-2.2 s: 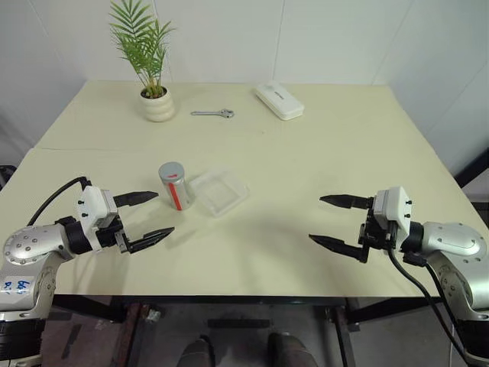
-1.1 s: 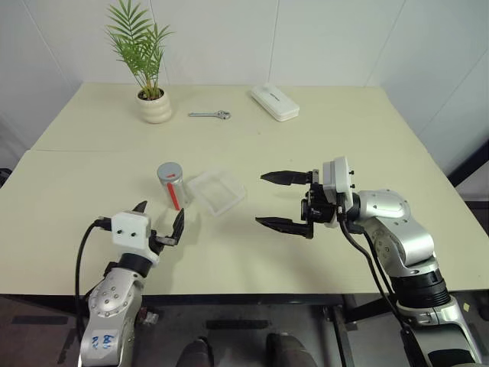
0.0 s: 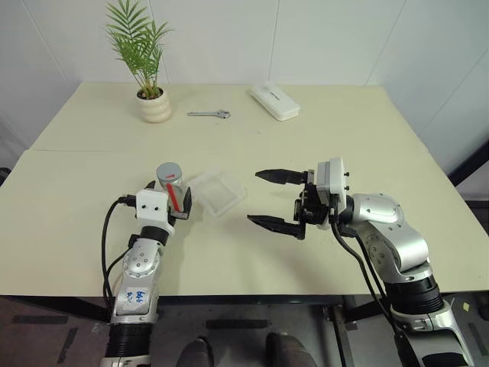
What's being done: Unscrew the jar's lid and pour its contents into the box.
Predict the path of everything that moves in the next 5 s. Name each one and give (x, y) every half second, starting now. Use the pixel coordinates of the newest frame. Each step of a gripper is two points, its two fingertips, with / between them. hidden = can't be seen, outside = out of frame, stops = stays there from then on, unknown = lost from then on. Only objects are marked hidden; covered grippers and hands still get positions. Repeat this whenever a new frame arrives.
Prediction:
silver jar with red stripe: (174, 190) (171, 190) (157, 181) (174, 185) (199, 193) (219, 199) (220, 197) (223, 204) (225, 211) stops
gray lid with red mark: (169, 172) (166, 172) (151, 163) (169, 166) (195, 172) (216, 177) (218, 175) (222, 182) (225, 190) stops
left gripper: (155, 180)/(189, 186) (155, 175)/(187, 180) (142, 170)/(169, 170) (163, 174)/(185, 178) (192, 181)/(209, 192) (217, 186)/(230, 202) (219, 184)/(233, 200) (224, 191)/(237, 210) (228, 197)/(239, 220) (223, 195)/(235, 217) (226, 196)/(238, 216)
right gripper: (254, 174)/(247, 216) (254, 172)/(245, 213) (250, 173)/(241, 215) (238, 167)/(227, 207) (224, 160)/(211, 197) (212, 154)/(198, 188) (211, 158)/(201, 183) (216, 166)/(215, 199) (222, 174)/(231, 216) (208, 161)/(208, 205) (197, 161)/(194, 202)

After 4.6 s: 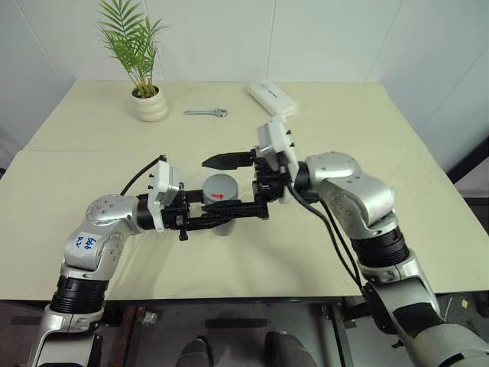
silver jar with red stripe: (222, 209) (224, 209) (224, 205) (224, 202) (223, 199) (222, 197) (220, 198) (219, 201) (219, 202) (218, 200) (212, 199)
gray lid with red mark: (220, 188) (222, 187) (222, 183) (222, 180) (222, 176) (220, 174) (218, 175) (216, 179) (216, 179) (215, 172) (250, 154)
left gripper: (224, 196)/(235, 217) (226, 196)/(238, 216) (226, 192)/(239, 212) (226, 188)/(239, 208) (226, 185)/(238, 204) (224, 184)/(236, 202) (222, 185)/(234, 202) (220, 188)/(233, 205) (221, 189)/(233, 207) (220, 188)/(233, 206) (214, 188)/(227, 205)
right gripper: (202, 164)/(201, 208) (196, 161)/(192, 201) (204, 153)/(201, 192) (213, 145)/(211, 183) (210, 144)/(207, 182) (201, 150)/(196, 188) (212, 152)/(210, 190) (222, 150)/(223, 189) (210, 153)/(212, 192) (202, 156)/(202, 186) (241, 142)/(235, 161)

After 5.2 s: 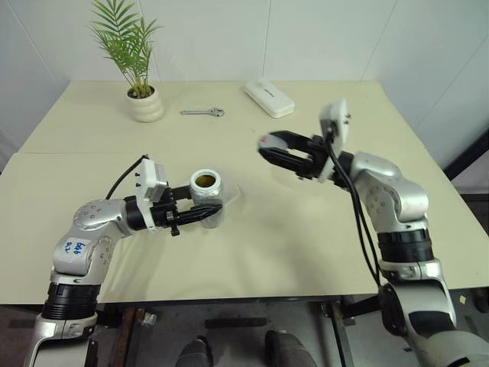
silver jar with red stripe: (209, 199) (199, 189) (194, 180) (171, 161) (177, 152) (196, 152) (189, 144) (151, 136) (87, 169) (69, 185) (69, 191)
gray lid with red mark: (274, 145) (309, 194) hidden hidden (310, 199) (310, 199) hidden hidden hidden hidden hidden
left gripper: (210, 189)/(223, 206) (201, 179)/(214, 195) (195, 169)/(209, 184) (171, 152)/(186, 167) (173, 145)/(193, 157) (195, 153)/(209, 149) (189, 147)/(203, 143) (143, 134)/(164, 137) (77, 165)/(102, 164) (55, 185)/(82, 182) (47, 202)/(80, 200)
right gripper: (268, 134)/(258, 150) (308, 184)/(295, 194) (301, 175)/(285, 194) (262, 172)/(253, 203) (267, 181)/(256, 209) (269, 182)/(257, 208) (266, 183)/(253, 208) (264, 183)/(251, 209) (258, 176)/(248, 211) stops

